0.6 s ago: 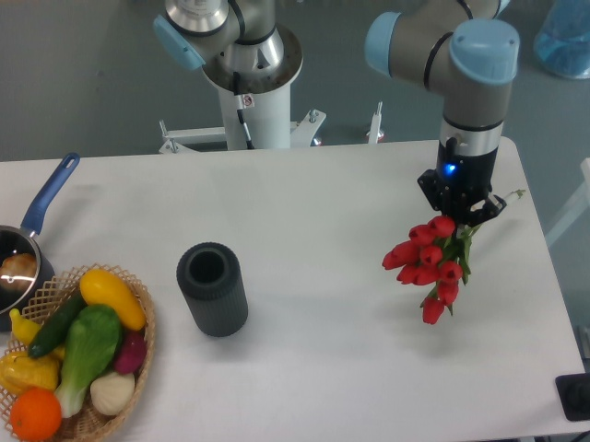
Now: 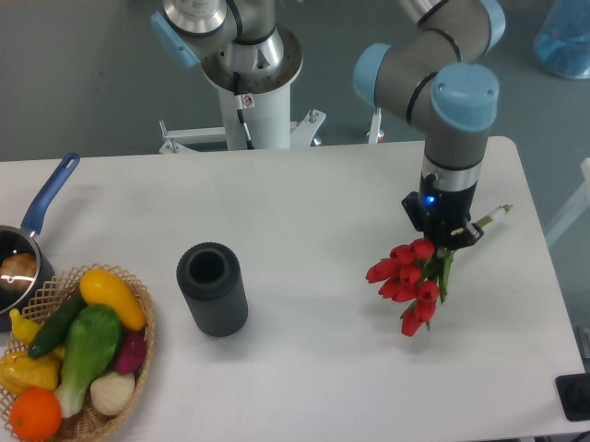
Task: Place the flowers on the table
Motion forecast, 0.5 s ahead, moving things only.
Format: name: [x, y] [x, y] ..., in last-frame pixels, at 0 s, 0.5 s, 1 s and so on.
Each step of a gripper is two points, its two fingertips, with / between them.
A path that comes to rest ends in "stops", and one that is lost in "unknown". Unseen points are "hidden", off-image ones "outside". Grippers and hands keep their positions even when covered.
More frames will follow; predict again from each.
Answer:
red tulip bouquet: [420, 276] [402, 290]
gripper: [445, 253]/[445, 253] [450, 271]/[417, 249]

